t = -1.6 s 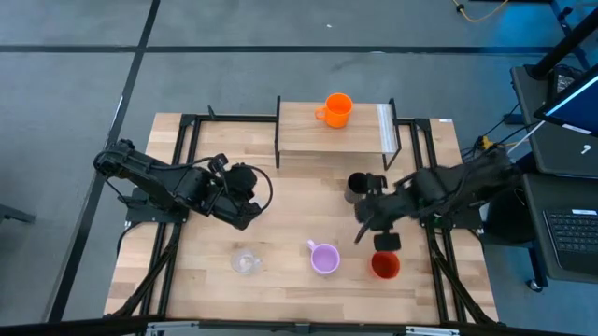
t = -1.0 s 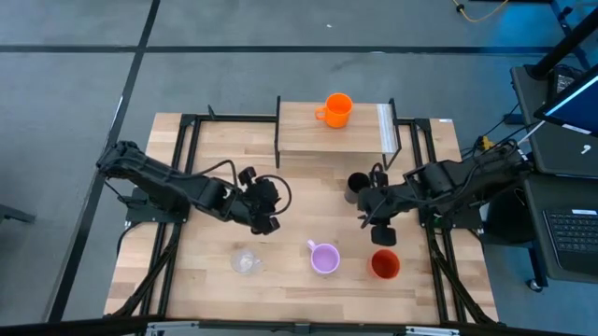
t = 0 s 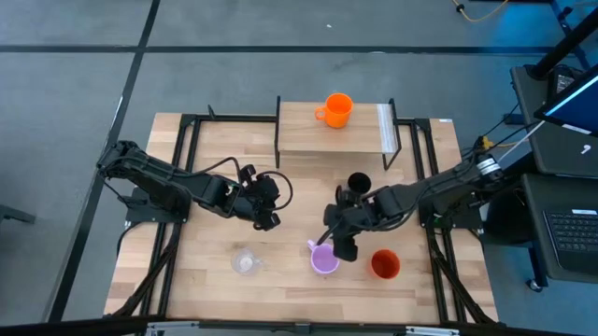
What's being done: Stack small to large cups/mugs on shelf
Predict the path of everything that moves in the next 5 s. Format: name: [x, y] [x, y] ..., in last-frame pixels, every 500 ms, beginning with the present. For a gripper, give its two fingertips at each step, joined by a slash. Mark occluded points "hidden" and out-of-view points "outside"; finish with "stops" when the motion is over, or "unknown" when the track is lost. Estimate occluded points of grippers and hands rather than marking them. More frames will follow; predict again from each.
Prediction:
purple mug: [324, 258] [324, 258] [324, 258] [325, 258] [326, 259] hidden [340, 146] [335, 140] [334, 136] stops
robot's right gripper: [331, 238]/[333, 221] [328, 251]/[331, 234] [327, 254]/[329, 237] [328, 251]/[329, 245] [330, 246]/[330, 245] [329, 186]/[328, 186] [335, 137]/[335, 136] [332, 127]/[332, 126] [330, 127]/[330, 127] [330, 124]/[328, 121] [332, 122]/[330, 119]

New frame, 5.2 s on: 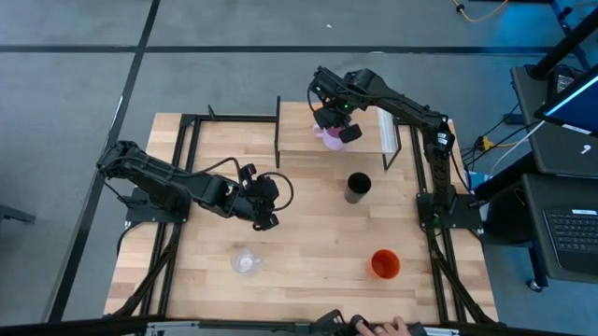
robot's left gripper: [276, 188]/[278, 195] [276, 188]/[278, 195] [275, 188]/[278, 195] [275, 188]/[278, 194] [275, 188]/[278, 195] [276, 188]/[278, 195] [276, 188]/[278, 195] [276, 188]/[278, 195] [272, 188]/[275, 194] [254, 183]/[257, 189] [245, 212]/[247, 218]
robot's right gripper: [332, 122]/[330, 119] [331, 124]/[328, 118] [328, 122]/[326, 116] [331, 121]/[328, 115] [332, 116]/[330, 110] [313, 126]/[313, 119] [315, 131]/[315, 124] [321, 129]/[321, 123] [334, 134]/[336, 127] [365, 151]/[366, 144] [360, 171]/[362, 165]

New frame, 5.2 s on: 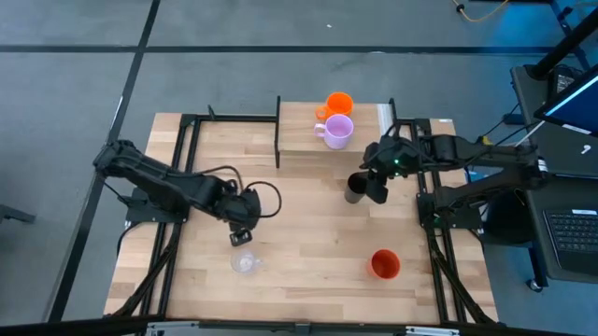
robot's left gripper: [245, 214]/[247, 221] [247, 213]/[247, 225] [247, 206]/[248, 217] [246, 207]/[247, 216] [254, 213]/[254, 214] [283, 126]/[283, 127] [291, 117]/[291, 117] [293, 119]/[293, 119] [294, 117]/[296, 120] [295, 108]/[299, 115] [272, 110]/[276, 116]

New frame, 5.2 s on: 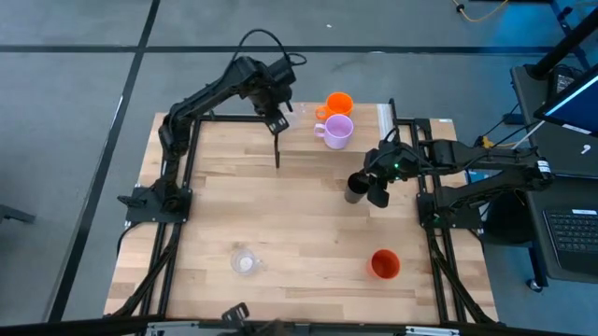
robot's left gripper: [272, 116]/[275, 123] [279, 119]/[282, 125] [283, 111]/[287, 117] [272, 114]/[275, 120] [245, 160]/[247, 167] [235, 233]/[236, 240] [237, 259]/[238, 267] [238, 269]/[238, 277] [239, 268]/[240, 277] [241, 268]/[241, 273] [278, 226]/[278, 226]

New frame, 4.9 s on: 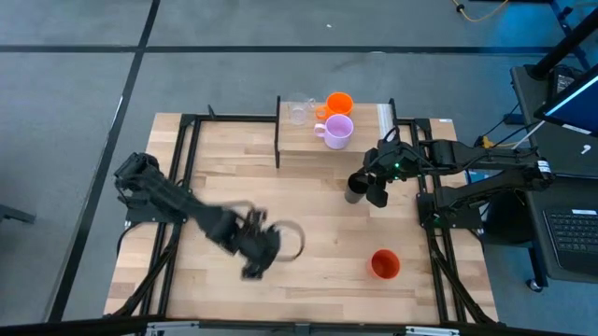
robot's left gripper: [267, 250]/[267, 250] [291, 140]/[291, 140] [296, 138]/[296, 138] [298, 136]/[298, 136] [302, 141]/[302, 141] [300, 138]/[301, 140] [303, 125]/[305, 130] [281, 126]/[283, 130] [277, 134]/[279, 139] [285, 133]/[287, 138] [276, 134]/[278, 139]

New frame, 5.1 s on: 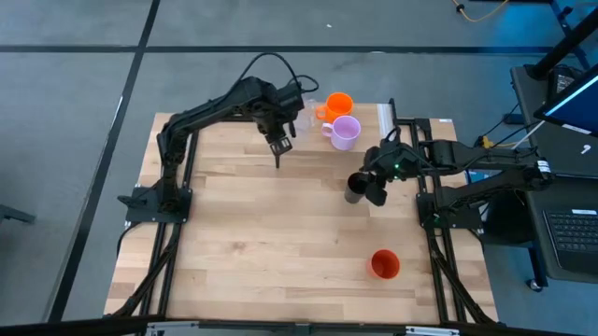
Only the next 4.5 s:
robot's left gripper: [274, 134]/[277, 139] [272, 149]/[273, 154] [268, 154]/[270, 159] [267, 152]/[269, 157] [268, 153]/[269, 158] [259, 167]/[260, 172] [260, 184]/[261, 189] [268, 193]/[269, 198] stops
robot's right gripper: [357, 177]/[359, 171] [364, 153]/[369, 148] [359, 142]/[364, 137] [354, 136]/[358, 132] [363, 136]/[367, 132] [373, 173]/[377, 168] [371, 190]/[373, 185] [364, 193]/[369, 185] [358, 201]/[362, 188] [355, 202]/[358, 190]

